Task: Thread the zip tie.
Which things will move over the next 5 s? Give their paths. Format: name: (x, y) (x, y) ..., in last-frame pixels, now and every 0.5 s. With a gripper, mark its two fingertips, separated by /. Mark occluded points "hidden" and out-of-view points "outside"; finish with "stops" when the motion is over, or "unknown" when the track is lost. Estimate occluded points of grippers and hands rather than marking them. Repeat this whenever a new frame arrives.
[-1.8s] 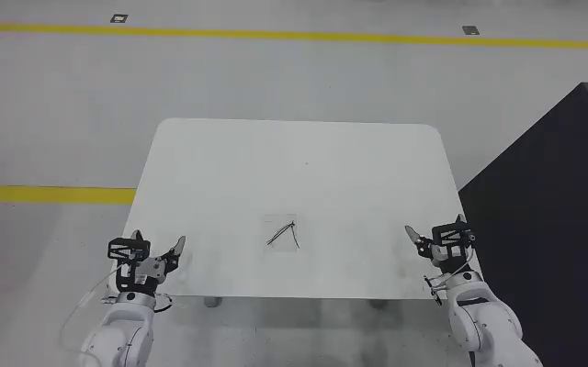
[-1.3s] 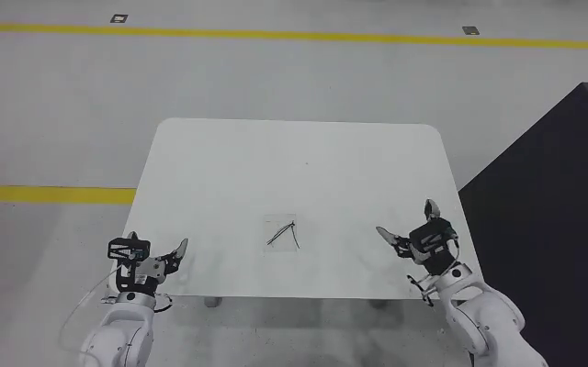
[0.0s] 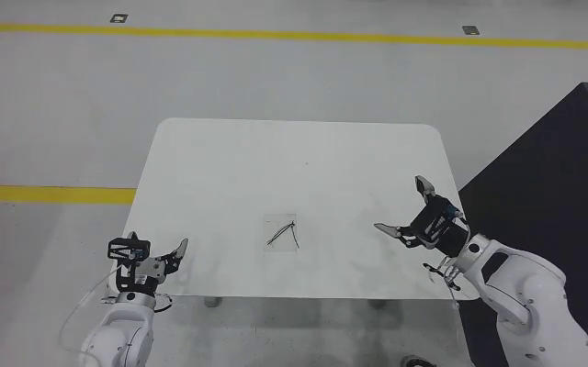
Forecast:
robot's right gripper: (374, 228)/(417, 178) (371, 185)/(402, 110) (313, 206)/(310, 142) (311, 206)/(306, 141) (289, 230)/(265, 174) (282, 227)/(257, 179) (283, 248)/(245, 210) (288, 240)/(266, 220) (288, 238)/(270, 222) (295, 242)/(265, 215) (294, 237)/(255, 197)

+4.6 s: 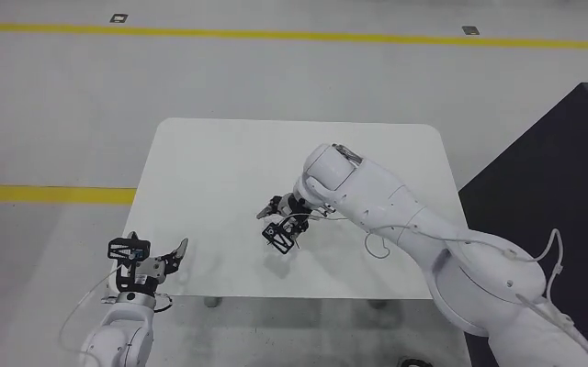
robot's right gripper: (295, 243)/(260, 211) (295, 241)/(258, 201) (285, 239)/(266, 217) (284, 236)/(266, 217) (275, 226)/(275, 225) (289, 236)/(289, 235) (284, 235)/(283, 234) (286, 236)/(282, 233) (286, 236)/(282, 233) (275, 235)/(274, 235) (272, 236)/(272, 235)

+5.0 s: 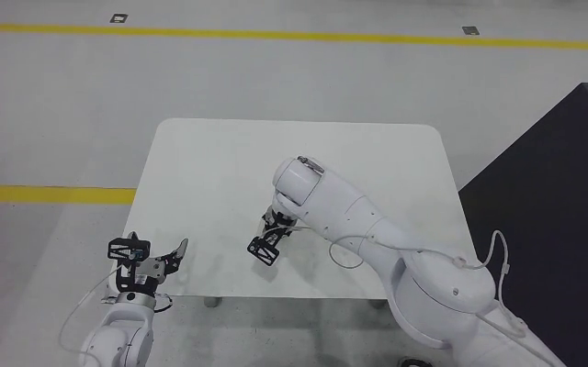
robot's right gripper: (272, 236)/(272, 235) (277, 240)/(275, 239) (283, 245)/(271, 236) (279, 241)/(277, 239) (276, 238)/(276, 237) (280, 245)/(270, 236) (279, 247)/(273, 241) (277, 243)/(277, 243) (274, 238)/(274, 237) stops

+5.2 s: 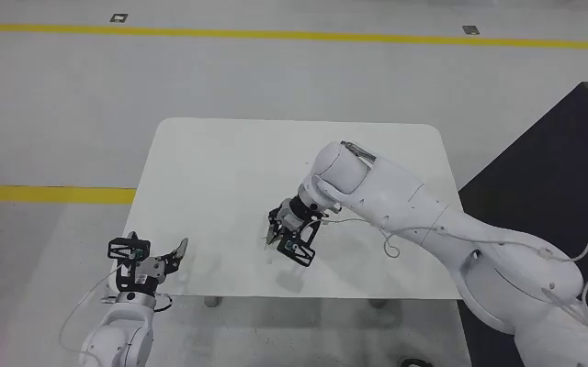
black zip tie: (269, 235) (276, 226) (281, 230) (304, 225) (327, 192) (351, 159) (368, 137) (335, 111) (310, 103) (268, 134) (240, 171)
robot's right gripper: (269, 240)/(269, 240) (281, 232)/(280, 232) (278, 224)/(278, 224) (299, 259)/(299, 258) (299, 259)/(299, 258) (331, 196)/(331, 195) (367, 136)/(367, 135) (350, 94)/(350, 93) (314, 88)/(314, 88) (257, 129)/(257, 129) (242, 143)/(242, 143)

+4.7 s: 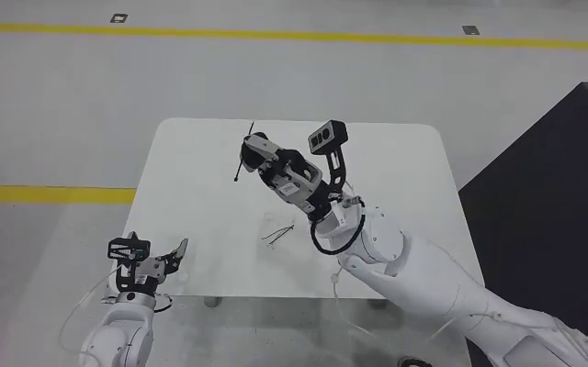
black zip tie: (243, 152) (238, 183) (233, 214) (211, 237) (186, 267) (170, 316) hidden hidden hidden hidden (261, 205)
robot's right gripper: (246, 137)/(246, 137) (227, 169)/(227, 169) (217, 200)/(216, 201) (216, 203)/(215, 204) (188, 221)/(188, 222) (169, 269)/(168, 269) (259, 334)/(257, 333) (375, 351)/(372, 348) outside (302, 135)/(300, 135) (261, 173)/(260, 174)

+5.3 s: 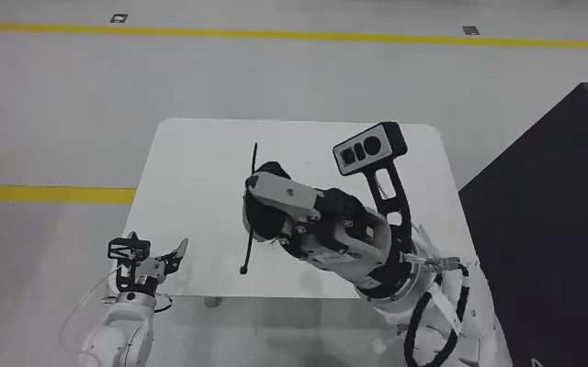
black zip tie: (251, 209) (230, 232) (264, 231) (289, 184) (341, 178) (403, 179) (412, 164) (385, 165) (365, 174) stops
robot's left gripper: (132, 234)/(191, 240) (132, 234)/(191, 240) (132, 234)/(191, 240) (132, 234)/(191, 240) (132, 234)/(191, 240) (132, 234)/(191, 240) (132, 234)/(191, 240) (132, 234)/(191, 240) (132, 234)/(191, 240) (137, 228)/(198, 239) (178, 221)/(240, 243)
robot's right gripper: (249, 178)/(248, 178) (221, 210)/(220, 210) (249, 186)/(248, 186) (283, 157)/(282, 158) (372, 137)/(371, 137) (415, 154)/(414, 154) (425, 138)/(425, 138) (374, 162)/(374, 162) (365, 168)/(365, 168) stops

